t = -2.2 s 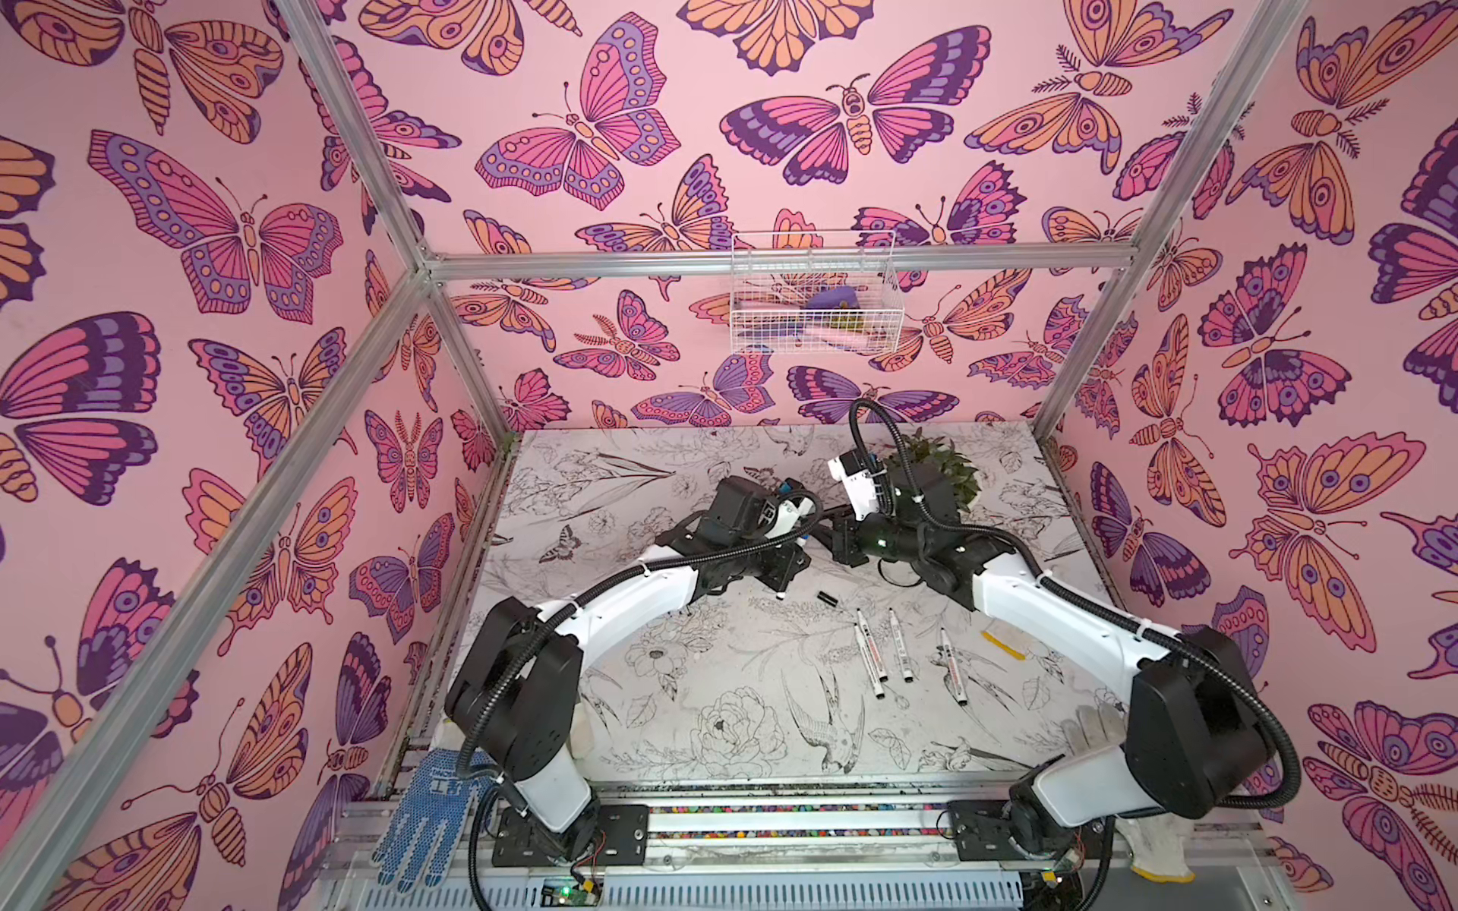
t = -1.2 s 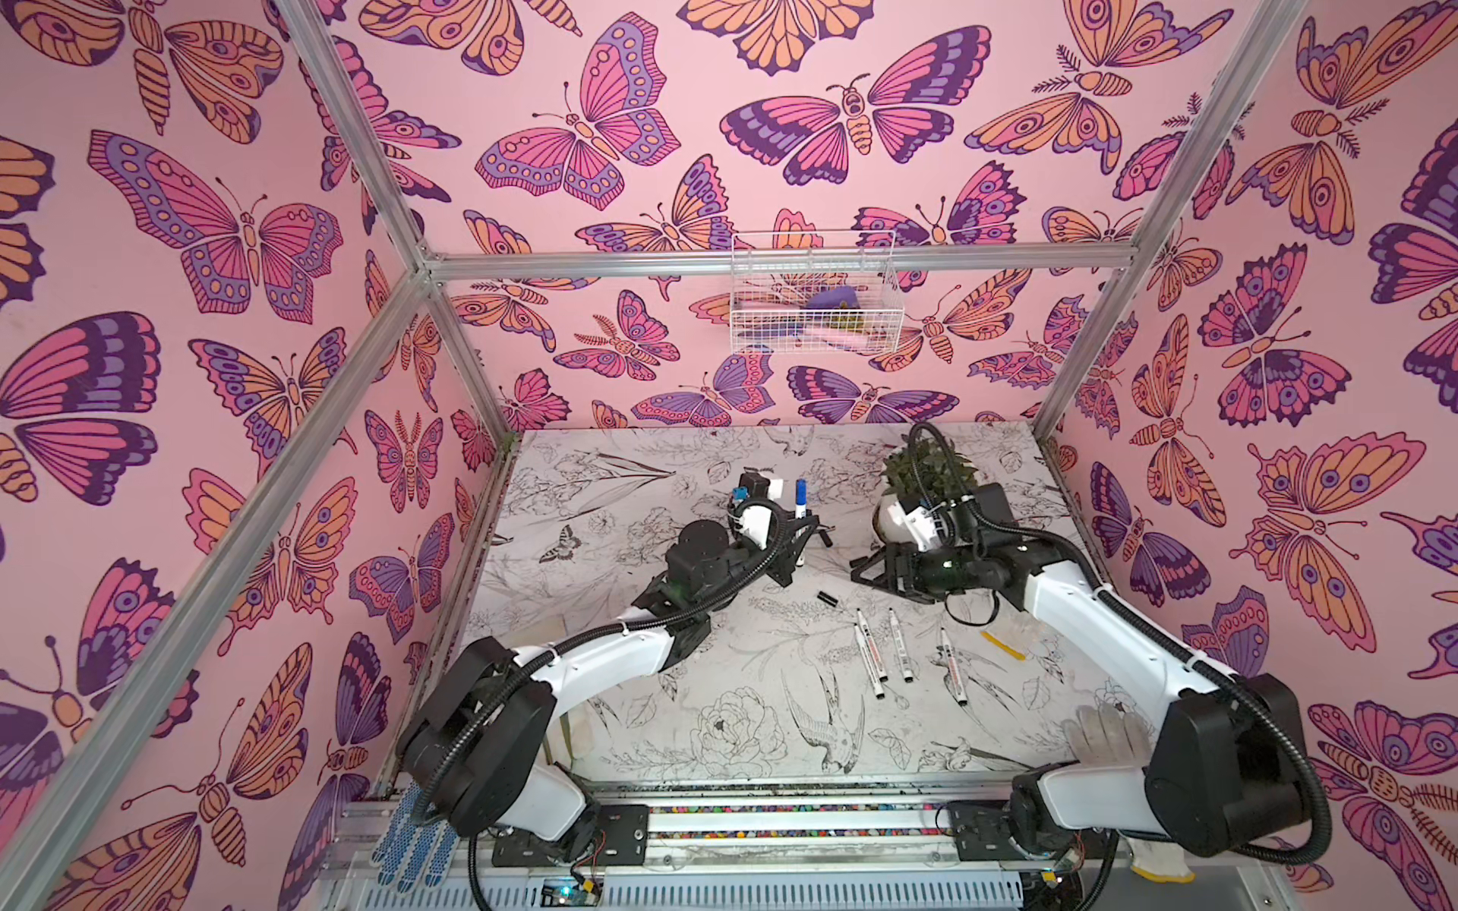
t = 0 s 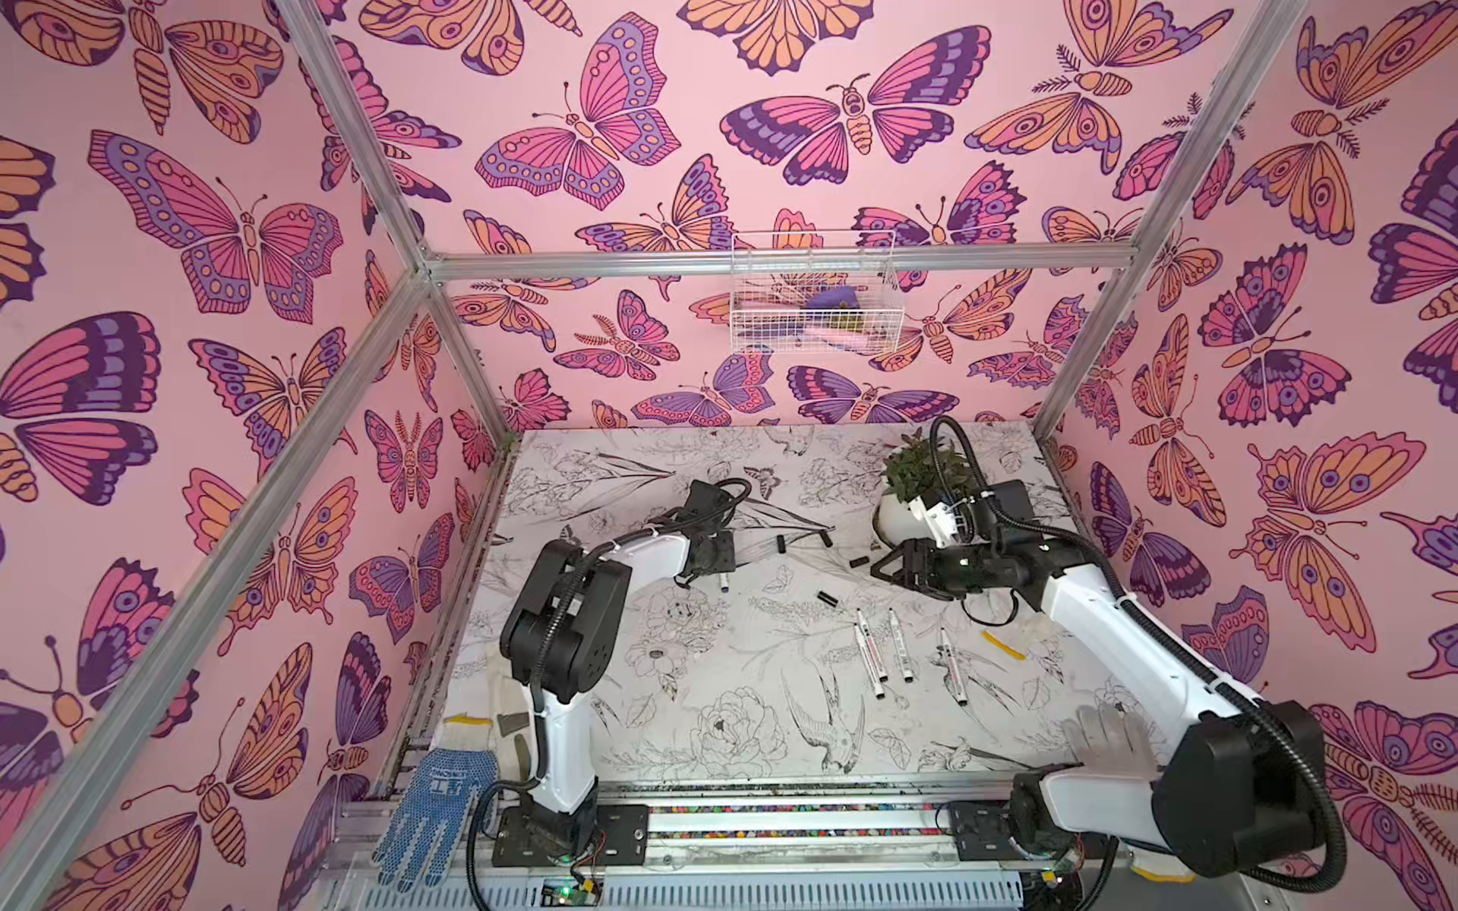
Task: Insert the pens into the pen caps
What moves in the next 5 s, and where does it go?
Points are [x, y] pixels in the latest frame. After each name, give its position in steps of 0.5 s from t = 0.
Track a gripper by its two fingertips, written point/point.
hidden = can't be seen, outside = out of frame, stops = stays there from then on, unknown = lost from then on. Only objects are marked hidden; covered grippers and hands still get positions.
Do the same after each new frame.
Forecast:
white pen: [900, 647] [900, 647] [900, 647] [886, 607] [862, 554] [847, 533] [845, 537] [845, 547] [842, 549] stops
left gripper: [713, 565]/[731, 565] [715, 549]/[738, 544] [720, 555]/[744, 551] [770, 549]/[788, 555] [824, 542]/[837, 561] [836, 539]/[852, 561] stops
right gripper: [870, 567]/[879, 578] [868, 619]/[879, 631] [887, 639]/[905, 644] [879, 600]/[888, 607] [858, 549]/[862, 561] [842, 531]/[847, 542] stops

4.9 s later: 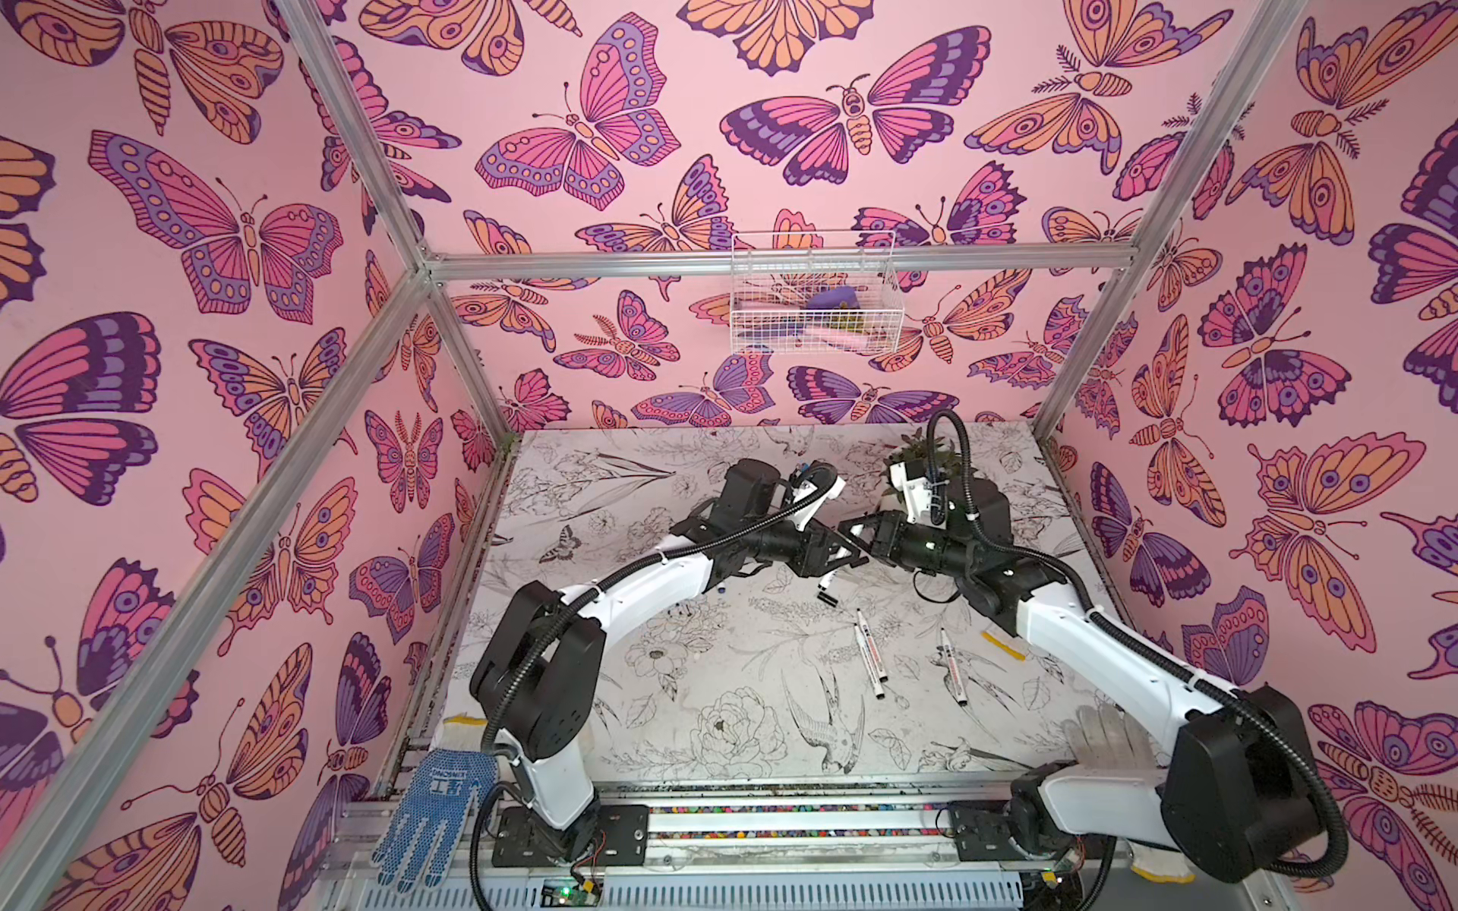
white pen: [836, 553] [830, 553] [782, 524] [765, 523] [756, 528] [752, 531] [791, 548] [819, 557] stops
black pen cap: [859, 563] [859, 563] [859, 563] [859, 563] hidden hidden hidden [858, 493] [843, 502] stops
left gripper: [836, 542]/[848, 553] [832, 544]/[841, 555] [780, 534]/[791, 536] [762, 533]/[776, 533] [753, 537]/[767, 537] [750, 540]/[763, 540] [786, 554]/[800, 558] [813, 560]/[828, 568] stops
right gripper: [838, 524]/[854, 544] [836, 526]/[852, 546] [850, 550]/[864, 564] [850, 553]/[868, 567] [844, 553]/[864, 569] [849, 558]/[863, 567] [858, 514]/[868, 523] [852, 495]/[858, 504] [838, 504]/[843, 513] stops

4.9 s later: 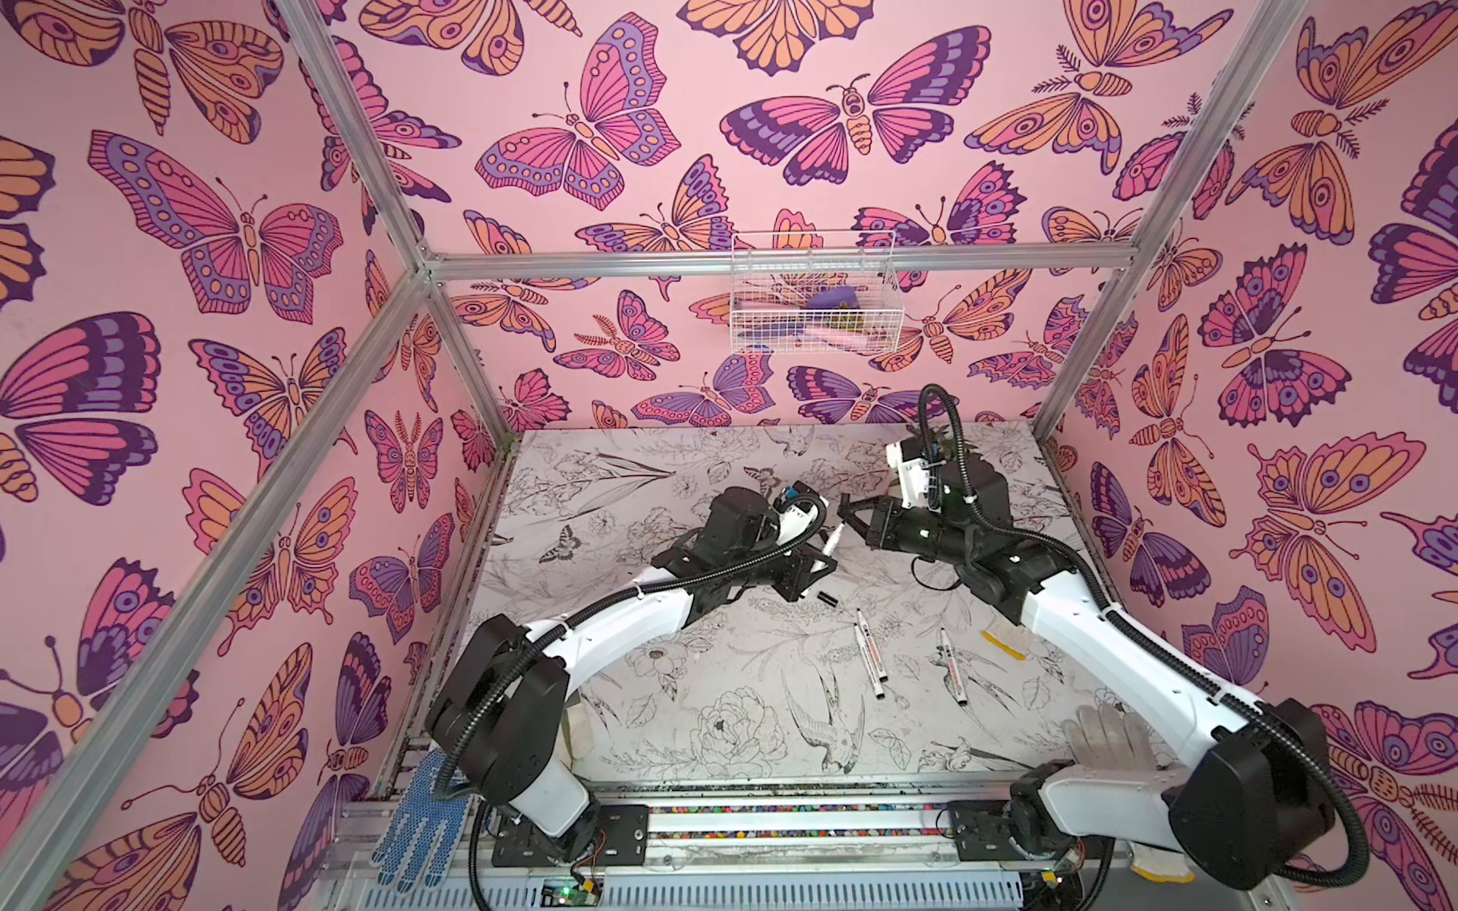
white pen: [822, 556] [822, 556] [826, 554] [831, 546] [841, 530] stops
left gripper: [818, 558]/[834, 567] [818, 558]/[834, 567] [821, 554]/[837, 563] [829, 546]/[845, 552] [836, 530]/[854, 537] [838, 527]/[857, 533] stops

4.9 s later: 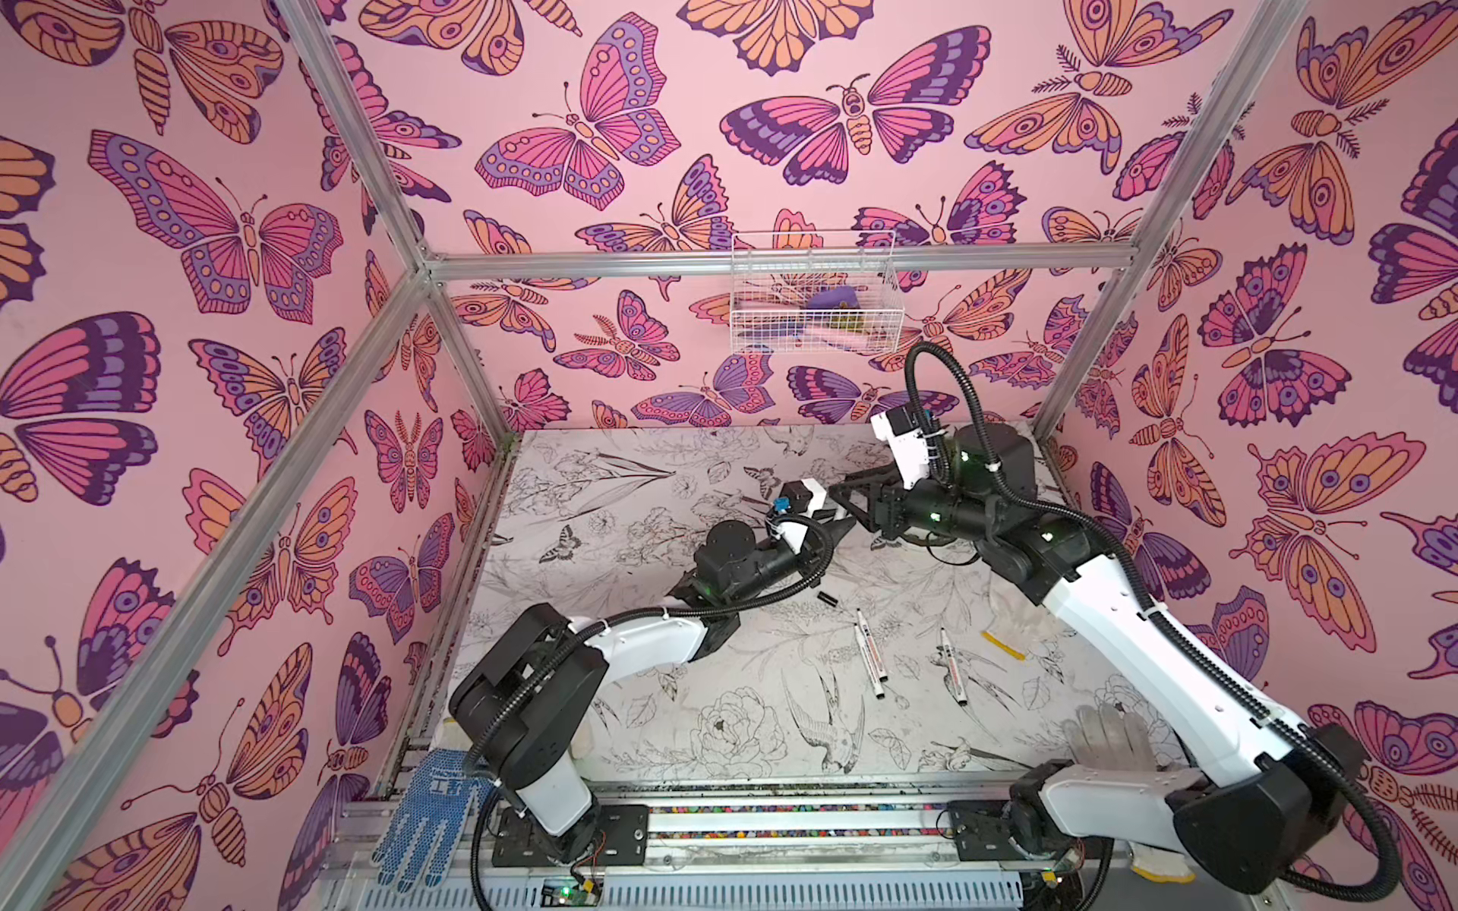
white pen: [834, 528] [834, 531] [829, 540] [822, 553] [815, 561] [813, 561] [812, 549] [807, 548] [801, 560] stops
black pen cap: [848, 490] [845, 490] [843, 499] [835, 516] [828, 525] [823, 522] [819, 512] [823, 514] [821, 531] stops
left gripper: [834, 519]/[852, 524] [834, 519]/[854, 524] [829, 531]/[848, 535] [820, 546]/[834, 552] [811, 556]/[824, 563] [809, 558]/[826, 563] [809, 545]/[827, 550] [805, 542]/[820, 548] [801, 555]/[812, 563] [794, 562]/[806, 571] [800, 556]/[816, 563]
right gripper: [829, 485]/[836, 496] [836, 478]/[841, 490] [836, 487]/[841, 499] [828, 504]/[833, 516] [821, 513]/[826, 525] [818, 513]/[821, 524] [812, 503]/[817, 515] [818, 505]/[823, 516] [815, 524]/[819, 535] stops

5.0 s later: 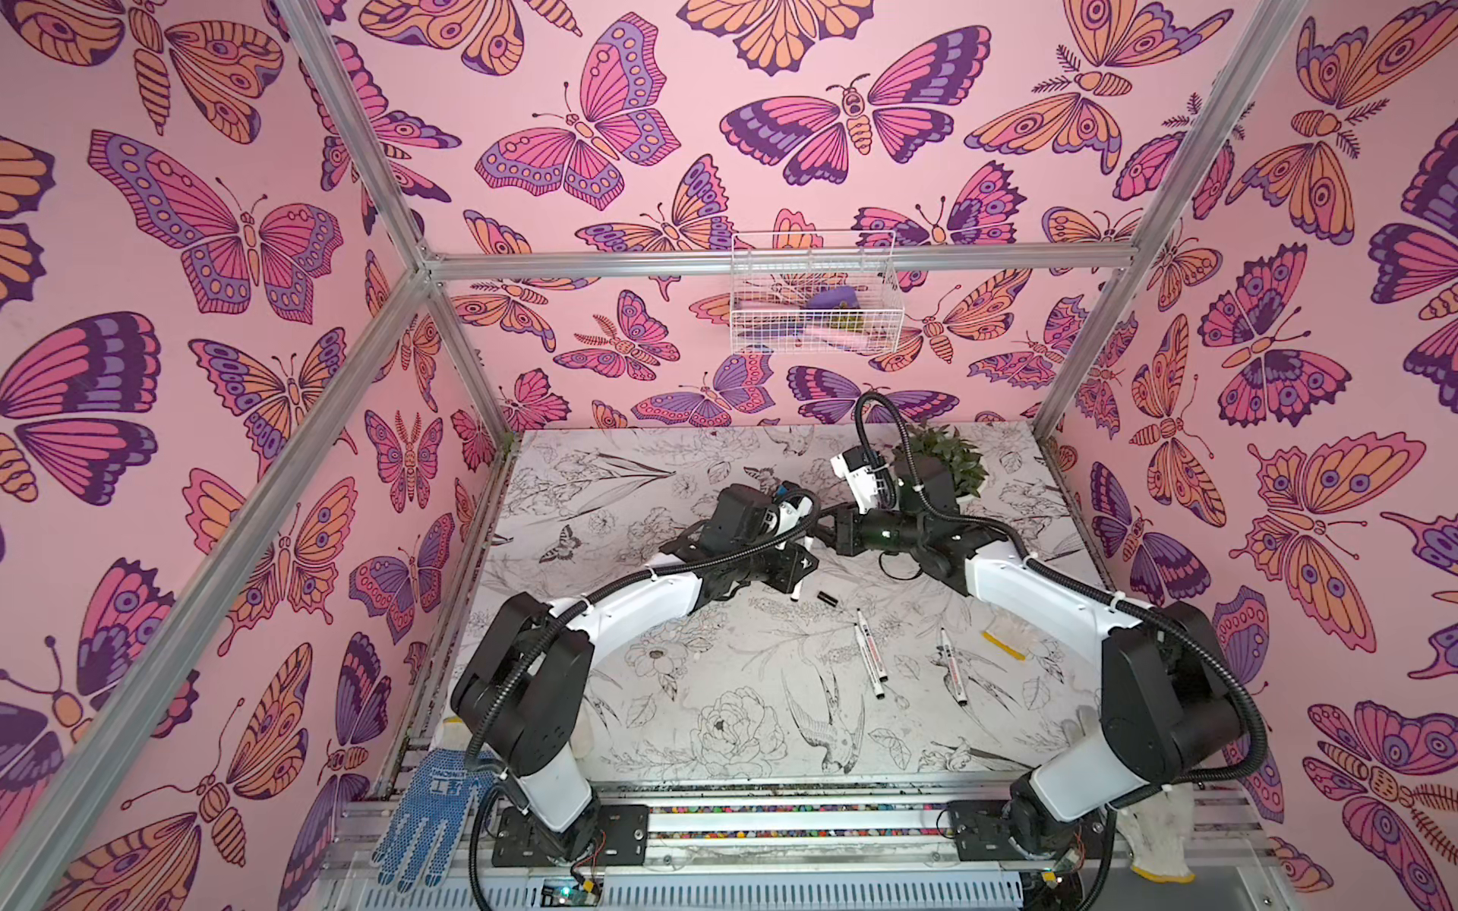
white pen: [802, 563] [798, 561] [795, 560] [803, 562] [768, 552] [720, 547] [696, 553] [712, 558] [727, 563] hidden hidden
black pen cap: [813, 528] [809, 527] [804, 526] [823, 536] [779, 523] [721, 517] [694, 525] [709, 530] [723, 534] hidden hidden
left gripper: [800, 556]/[816, 563] [797, 553]/[813, 559] [795, 551]/[811, 556] [803, 555]/[817, 563] [765, 548]/[779, 552] [716, 548]/[730, 548] [691, 555]/[707, 557] [703, 555]/[719, 556] [715, 554]/[731, 554] [724, 550]/[742, 548] [731, 547]/[749, 542]
right gripper: [809, 522]/[811, 533] [803, 520]/[806, 532] [797, 519]/[802, 531] [816, 531]/[823, 542] [838, 534]/[848, 548] [853, 541]/[864, 557] [856, 561]/[867, 576] [859, 591]/[871, 605] [862, 621]/[876, 633] stops

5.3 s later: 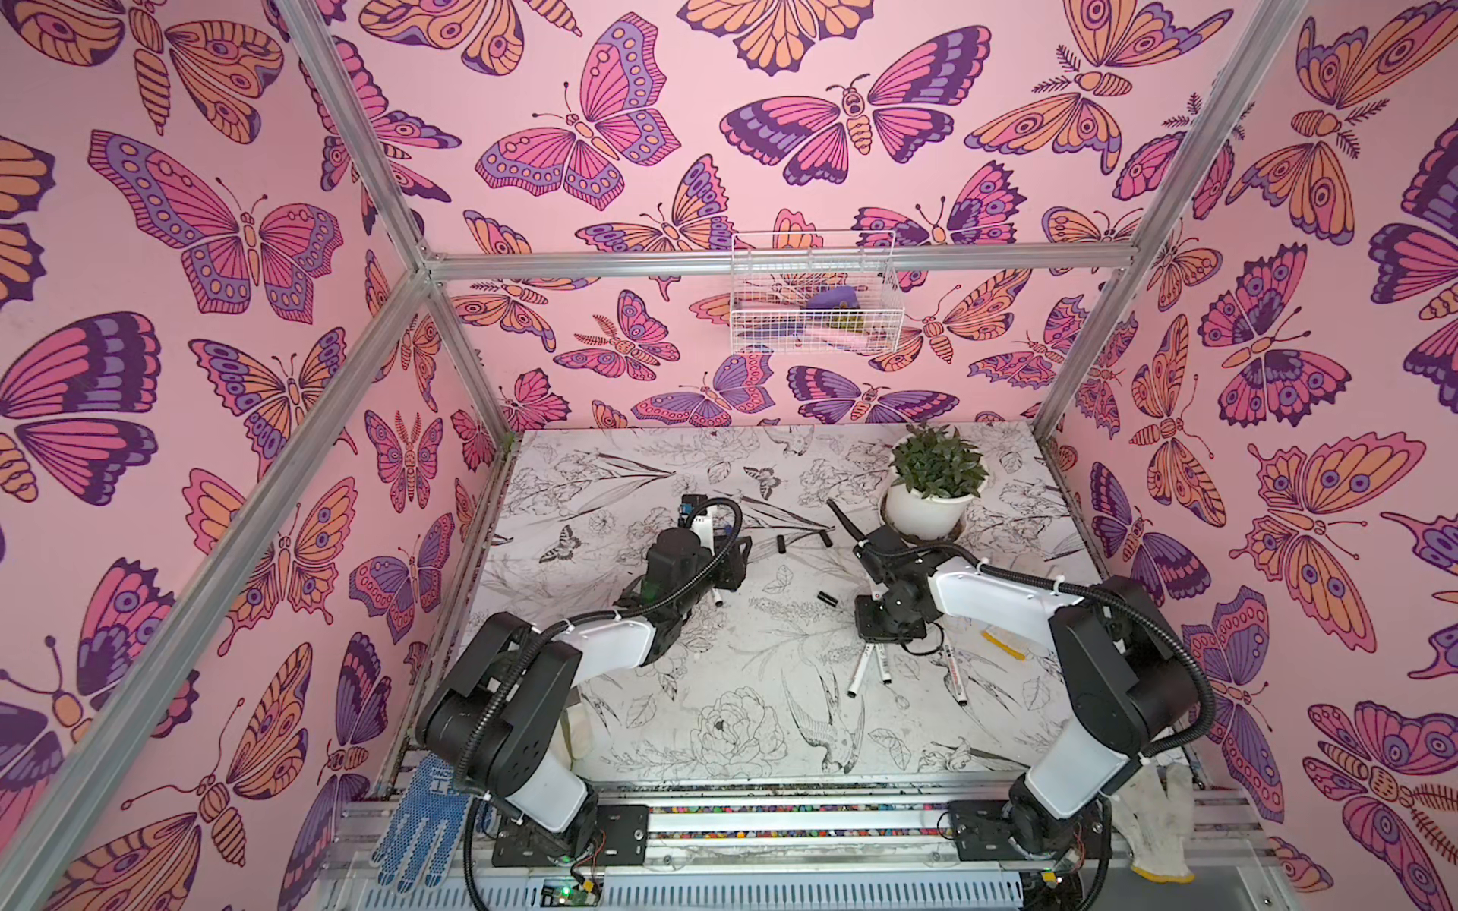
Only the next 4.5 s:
white pen: [877, 647] [882, 636] [888, 626] [878, 606] [845, 574] [836, 576] [809, 556] [783, 536] [771, 530] [770, 531]
left gripper: [734, 547]/[752, 542] [745, 546]/[765, 542] [756, 545]/[778, 542] [781, 550]/[804, 551] [827, 563]/[848, 572] [831, 565]/[852, 574] [806, 555]/[824, 562] [780, 546]/[795, 549] [769, 542]/[784, 545] [768, 542]/[784, 547]
right gripper: [863, 631]/[877, 635] [871, 616]/[885, 621] [879, 601]/[893, 606] [873, 577]/[885, 583] [845, 537]/[852, 549] [836, 540]/[845, 553] [829, 538]/[841, 552] [823, 536]/[838, 550] [819, 534]/[836, 542] [811, 533]/[831, 539]

